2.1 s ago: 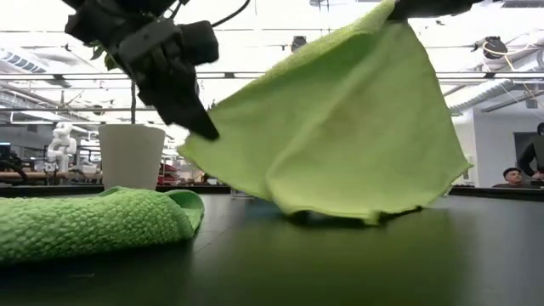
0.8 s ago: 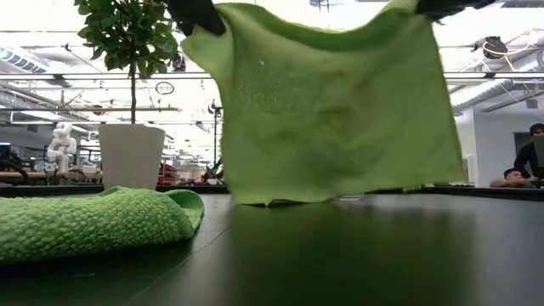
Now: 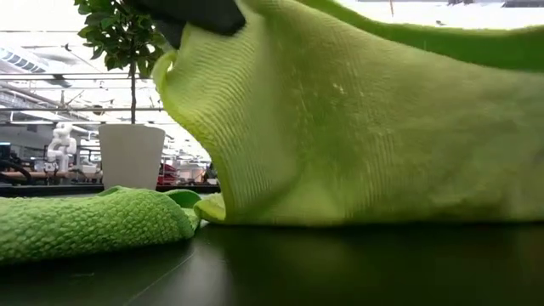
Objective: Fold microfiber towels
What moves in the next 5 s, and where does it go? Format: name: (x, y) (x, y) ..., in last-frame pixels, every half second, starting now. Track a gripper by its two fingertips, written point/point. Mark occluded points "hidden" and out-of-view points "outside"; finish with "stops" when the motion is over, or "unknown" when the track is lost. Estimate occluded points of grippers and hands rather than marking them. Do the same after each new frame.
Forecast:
light yellow-green microfiber towel: (374, 129) (348, 236) (348, 236) (348, 236) (348, 236) (348, 236) (348, 236) (348, 236) (348, 236) (348, 235) (348, 226)
left black gripper: (233, 33)/(239, 26) outside outside (252, 139)/(248, 174) (227, 136)/(224, 178) (216, 156)/(218, 189) (216, 180)/(220, 198) (216, 203)/(222, 207) (244, 176)/(238, 198) (252, 175)/(244, 189) (244, 164)/(240, 171)

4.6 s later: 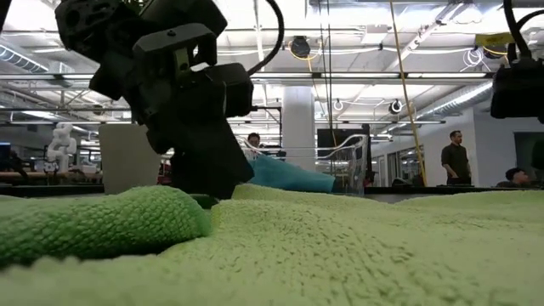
light yellow-green microfiber towel: (348, 235) (348, 224) (348, 213) (348, 202) (345, 193) (341, 185) (335, 195) (340, 219) stops
darker green microfiber towel: (103, 223) (104, 217) (105, 211) (106, 205) (106, 205) (106, 205) (106, 211) (105, 219) stops
left black gripper: (252, 177)/(245, 188) (242, 161)/(239, 167) (232, 144)/(232, 145) (222, 128)/(226, 124) (207, 106)/(212, 100) (192, 83)/(197, 75) (105, 106)/(124, 94) (116, 130)/(143, 114) (233, 135)/(240, 126) (262, 151)/(268, 143) (256, 155)/(262, 147)

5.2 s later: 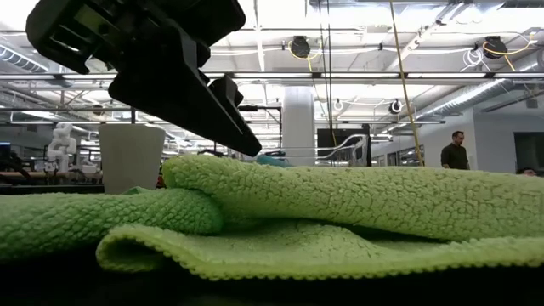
left black gripper: (253, 156)/(260, 149) (164, 197)/(201, 190) (187, 194)/(217, 184) (191, 165)/(224, 162) (211, 96)/(197, 96) (216, 107)/(211, 104) (209, 133)/(182, 131) (212, 147)/(168, 149) (220, 167)/(193, 171) (224, 171)/(205, 174) (227, 174)/(216, 176)

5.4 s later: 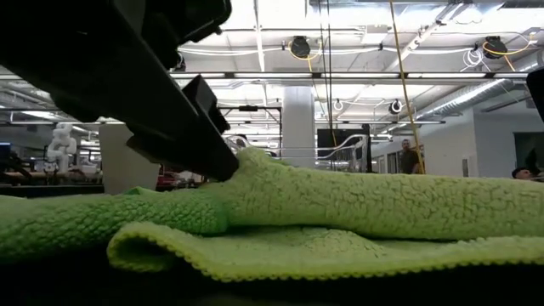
light yellow-green microfiber towel: (344, 221) (344, 221) (344, 221) (343, 221) (343, 221) (343, 222) (302, 178) (306, 207) (323, 205) (340, 204) (357, 202)
darker green microfiber towel: (108, 221) (108, 221) (108, 221) (108, 221) (108, 222) (108, 222) (106, 209) (98, 223) (95, 225) (92, 227) (89, 229)
left black gripper: (230, 177)/(224, 178) (232, 171)/(219, 178) (233, 164)/(214, 177) (226, 160)/(198, 176) (216, 156)/(179, 174) (223, 176)/(182, 194) (105, 77)/(102, 88) (139, 153)/(149, 144) (140, 180)/(157, 168) (141, 206)/(166, 192) (141, 233)/(174, 216)

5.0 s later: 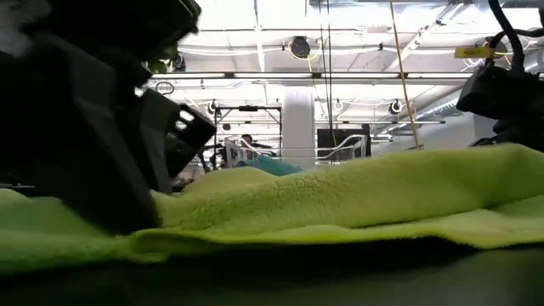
light yellow-green microfiber towel: (357, 202) (386, 201) (380, 202) (375, 206) (374, 209) (374, 209) (374, 209) (375, 209) (379, 209) stops
darker green microfiber towel: (89, 229) (102, 224) (95, 222) (94, 221) (94, 221) (94, 221) (94, 221) (94, 221) (96, 220) stops
left black gripper: (141, 233)/(174, 216) (135, 92)/(182, 118) (281, 149)/(287, 142) (269, 182)/(275, 178) (258, 195)/(266, 190) (257, 196)/(267, 190) (256, 197)/(268, 190) (256, 198)/(269, 191) (261, 198)/(271, 192) stops
right black gripper: (496, 176)/(481, 171) (498, 176)/(483, 171) (519, 177)/(503, 171) (537, 178)/(521, 173) outside outside outside outside outside outside outside

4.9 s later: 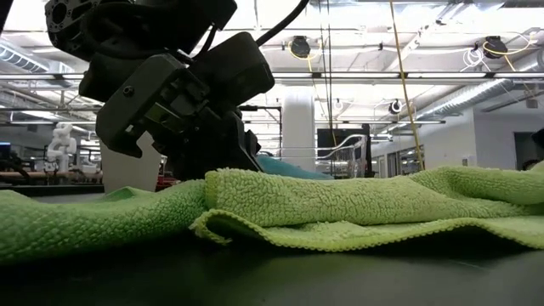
light yellow-green microfiber towel: (381, 208) (389, 209) (393, 206) (392, 207) (391, 208) (391, 209) (388, 208) stops
darker green microfiber towel: (98, 220) (100, 219) (109, 220) (108, 220) (108, 220) (108, 220) (106, 219) stops
left black gripper: (264, 198)/(272, 192) (259, 196)/(268, 191) (267, 200)/(278, 194) (266, 200)/(277, 194) (266, 200)/(277, 194) (266, 199)/(277, 194) (277, 181)/(285, 175) (287, 154)/(293, 147) (278, 155)/(284, 147) (269, 155)/(276, 148) (267, 157)/(274, 150)
right black gripper: outside outside outside outside outside outside (505, 91)/(505, 86) (470, 82)/(474, 81) (465, 89)/(476, 99) (459, 96)/(479, 117) (457, 101)/(482, 127)

